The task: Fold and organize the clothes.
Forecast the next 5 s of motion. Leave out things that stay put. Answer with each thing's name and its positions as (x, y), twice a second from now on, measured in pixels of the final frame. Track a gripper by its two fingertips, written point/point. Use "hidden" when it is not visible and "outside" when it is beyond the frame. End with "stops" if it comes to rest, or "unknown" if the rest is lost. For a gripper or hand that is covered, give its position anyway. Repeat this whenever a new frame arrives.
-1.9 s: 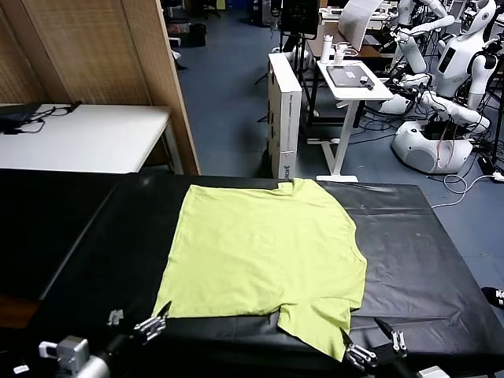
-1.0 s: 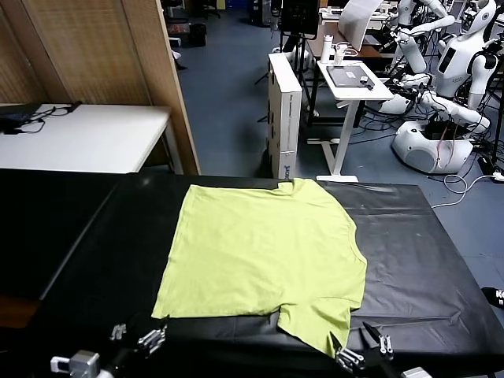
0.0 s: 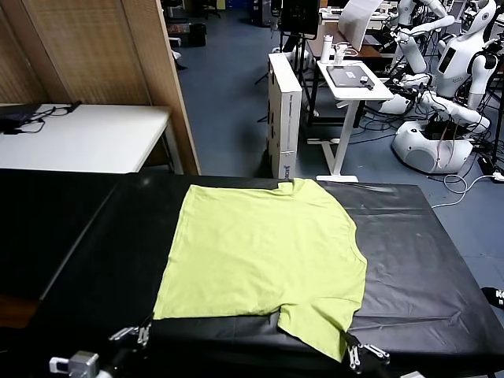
lime green T-shirt: (264, 256) (264, 256) (264, 256) (263, 258) (262, 260) (263, 248) (264, 237) (265, 233) stops
left gripper: (151, 315)/(154, 314) (143, 315)/(161, 316) (137, 315)/(165, 317) (142, 312)/(157, 312) (146, 309)/(150, 307) (150, 286)/(153, 285) (155, 267)/(159, 266) (164, 247)/(167, 247) (172, 236)/(175, 235) (161, 249)/(183, 250) (157, 264)/(186, 267)
right gripper: (341, 332)/(344, 331) (343, 333)/(346, 332) (344, 333)/(347, 332) (345, 330)/(348, 329) (346, 327)/(349, 326) (348, 292)/(351, 291) (349, 257)/(352, 256) (343, 245)/(346, 245) (340, 246)/(344, 245) (340, 266)/(362, 260) (339, 283)/(368, 273)

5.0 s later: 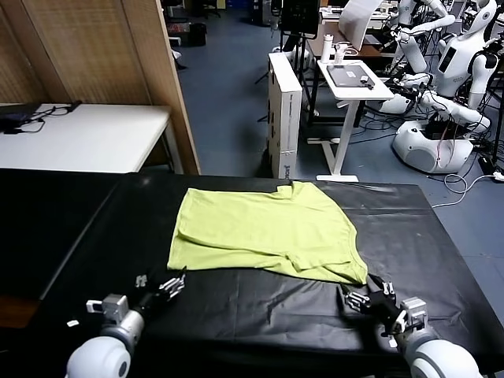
lime green T-shirt: (266, 232) (266, 232) (266, 232) (265, 247) (264, 258) stops
left gripper: (157, 264)/(186, 267) (169, 267)/(180, 267) (170, 267)/(173, 266) (160, 284)/(164, 283) (154, 302)/(157, 301) (134, 296)/(158, 297) (127, 275)/(162, 279) (137, 234)/(168, 237) (147, 201)/(174, 204) (155, 203)/(180, 206) (164, 205)/(186, 209)
right gripper: (339, 283)/(368, 273) (347, 281)/(358, 278) (351, 280)/(355, 279) (361, 292)/(365, 291) (365, 306)/(369, 304) (354, 301)/(373, 291) (341, 282)/(368, 268) (325, 239)/(350, 229) (311, 206)/(334, 199) (309, 207)/(328, 202) (307, 208)/(323, 204)

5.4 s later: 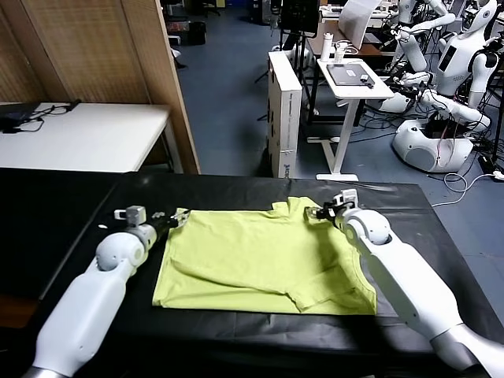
lime green T-shirt: (264, 261) (264, 261) (264, 259) (264, 258) (263, 265) (264, 270) (265, 275) stops
left gripper: (171, 206)/(191, 210) (178, 210)/(185, 210) (178, 211)/(182, 211) (173, 210)/(176, 210) (162, 226)/(166, 224) (163, 246)/(166, 245) (163, 267)/(167, 265) (154, 274)/(169, 273) (144, 258)/(175, 259) (150, 242)/(176, 244) (156, 252)/(179, 252)
right gripper: (305, 209)/(318, 206) (307, 210)/(312, 208) (310, 209)/(313, 208) (312, 200)/(315, 198) (328, 216)/(332, 214) (333, 237)/(337, 235) (338, 258)/(342, 256) (337, 267)/(350, 261) (331, 249)/(357, 241) (336, 233)/(362, 230) (332, 239)/(357, 237)

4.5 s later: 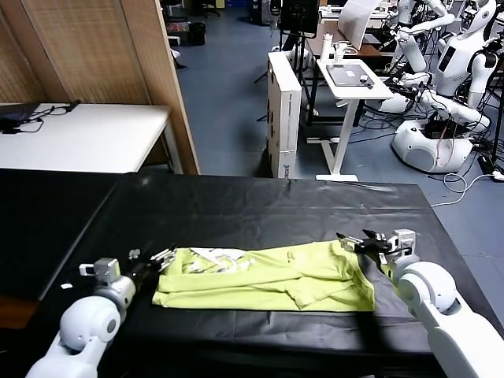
lime green T-shirt: (266, 278) (266, 278) (266, 278) (264, 275) (263, 274) (263, 274) (263, 274) (263, 274) (263, 274) (265, 274) (253, 274)
left gripper: (150, 242)/(176, 244) (156, 252)/(179, 252) (170, 254)/(176, 252) (164, 251)/(169, 250) (156, 248)/(168, 247) (151, 256)/(173, 253) (155, 276)/(180, 268) (156, 280)/(182, 272) (160, 278)/(183, 271) (170, 277)/(178, 274) (157, 272)/(161, 270)
right gripper: (336, 233)/(362, 230) (332, 239)/(357, 237) (339, 239)/(348, 237) (344, 237)/(349, 236) (339, 231)/(349, 230) (336, 224)/(357, 222) (346, 221)/(374, 217) (346, 222)/(374, 218) (344, 221)/(372, 218) (341, 220)/(369, 215) (340, 218)/(368, 214)

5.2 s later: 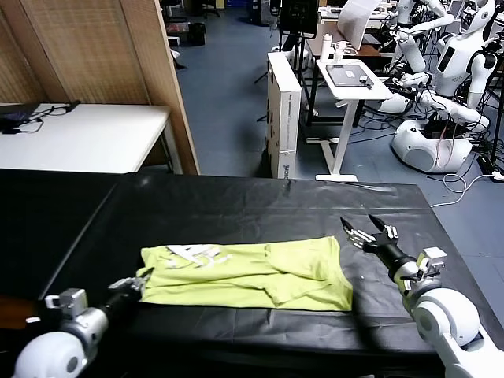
lime green T-shirt: (247, 274) (207, 275) (235, 276) (247, 275) (254, 276) (254, 276) (256, 276) stops
left gripper: (150, 270)/(154, 268) (115, 259)/(120, 256) (198, 263)/(202, 260) (256, 258)/(260, 256) (284, 259)/(289, 257) (290, 263)/(295, 261) (236, 249)/(260, 249) (207, 248)/(238, 248) (195, 255)/(226, 253) (189, 264)/(219, 259) (200, 271)/(219, 266)
right gripper: (340, 217)/(369, 214) (345, 217)/(373, 214) (361, 228)/(391, 225) (364, 236)/(395, 234) (362, 236)/(392, 233) (358, 239)/(388, 235) (325, 255)/(351, 242) (308, 259)/(333, 243) (302, 255)/(327, 240) (299, 249)/(326, 235) (301, 244)/(328, 231)

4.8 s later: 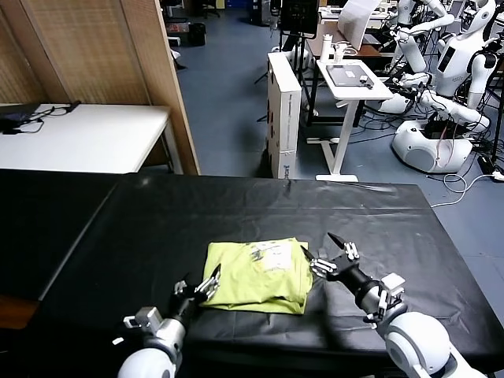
lime green T-shirt: (257, 276) (259, 276) (177, 259) (95, 243) (139, 254) (183, 266) (201, 271) stops
left gripper: (193, 269)/(220, 263) (211, 273)/(216, 270) (141, 243)/(146, 239) (72, 212)/(76, 209) (134, 223)/(149, 224) (196, 235)/(221, 239) (205, 238)/(237, 242) (179, 236)/(214, 238) (153, 234)/(191, 233) (146, 237)/(186, 235) (144, 239)/(184, 237)
right gripper: (301, 246)/(328, 232) (302, 242)/(328, 229) (305, 240)/(332, 229) (308, 239)/(335, 229) (298, 247)/(325, 238) (288, 256)/(314, 247) (279, 263)/(302, 256) (272, 268)/(289, 264) (264, 272)/(277, 273) (247, 275)/(268, 272) (243, 273)/(254, 273)

